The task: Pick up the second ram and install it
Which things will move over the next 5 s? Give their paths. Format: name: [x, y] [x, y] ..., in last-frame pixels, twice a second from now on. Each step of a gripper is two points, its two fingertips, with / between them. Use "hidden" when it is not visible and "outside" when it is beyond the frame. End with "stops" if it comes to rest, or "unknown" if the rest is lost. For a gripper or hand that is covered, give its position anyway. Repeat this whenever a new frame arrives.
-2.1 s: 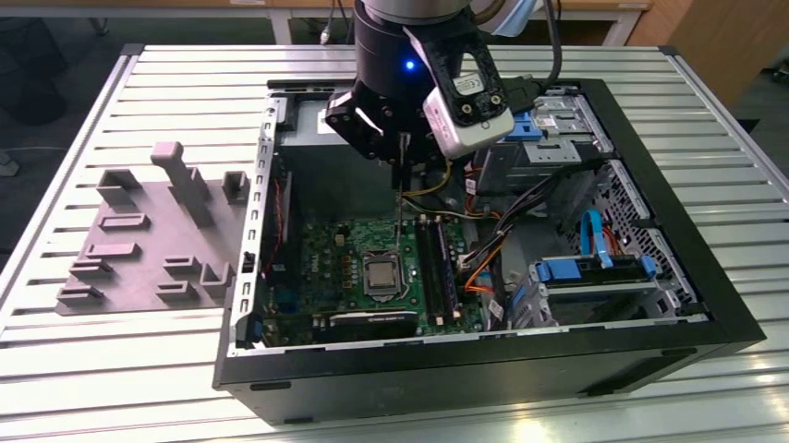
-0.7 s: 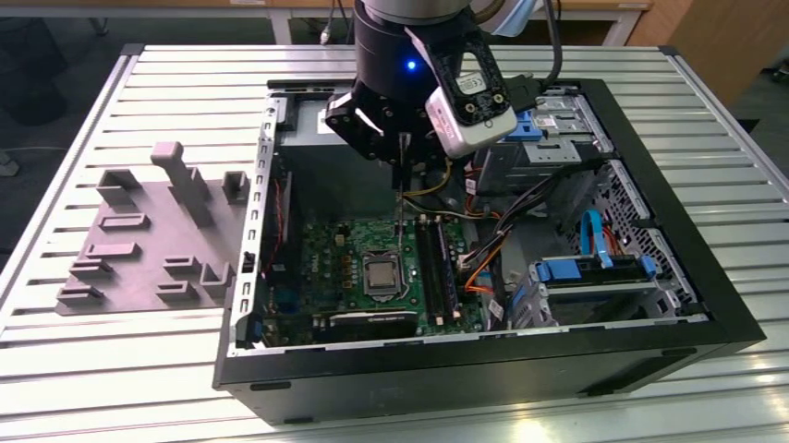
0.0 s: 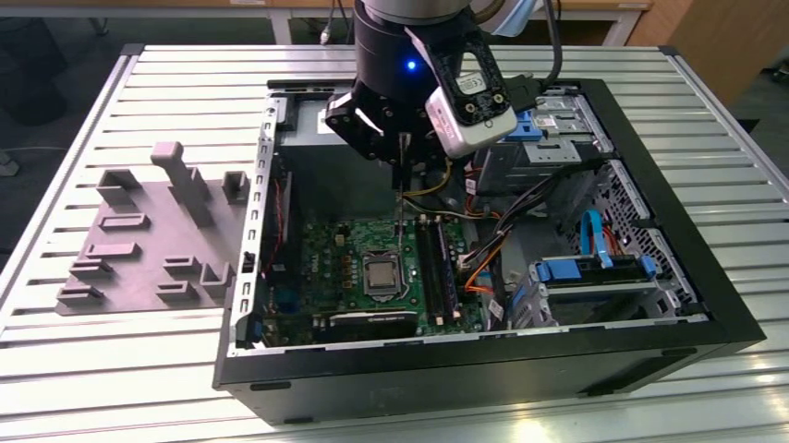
RAM stick: [401, 213] [402, 214] [403, 214] [404, 215] [404, 215] [404, 215] [406, 217] [407, 220] [409, 222] stops

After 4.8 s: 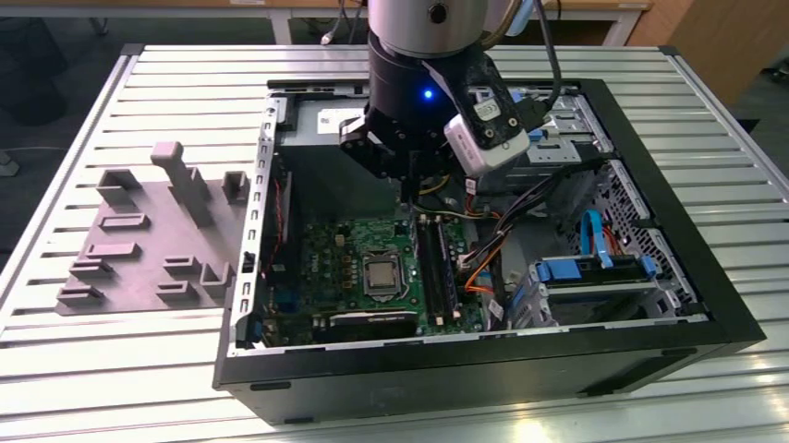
RAM stick: [412, 226] [412, 226] [414, 227] [417, 228] [417, 231] [418, 234] [418, 236] [419, 239] stops
gripper: [411, 204]/[408, 204] [411, 204]/[408, 205] [414, 204]/[410, 205] [417, 205]/[413, 205] [416, 206]/[412, 206] [417, 210]/[413, 210] [419, 213]/[416, 213] [419, 218]/[415, 218] stops

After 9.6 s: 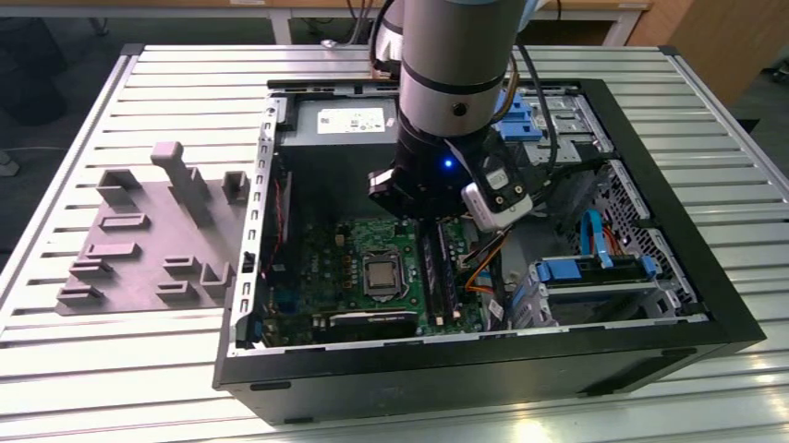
gripper: [427, 237]/[423, 237] [427, 237]/[423, 237] [428, 238]/[425, 238] [432, 239]/[428, 239] [432, 243]/[428, 243] [432, 245]/[428, 245] [432, 246]/[428, 246] [432, 246]/[428, 246] [432, 246]/[429, 246] [433, 249]/[430, 249] [433, 252]/[429, 252]

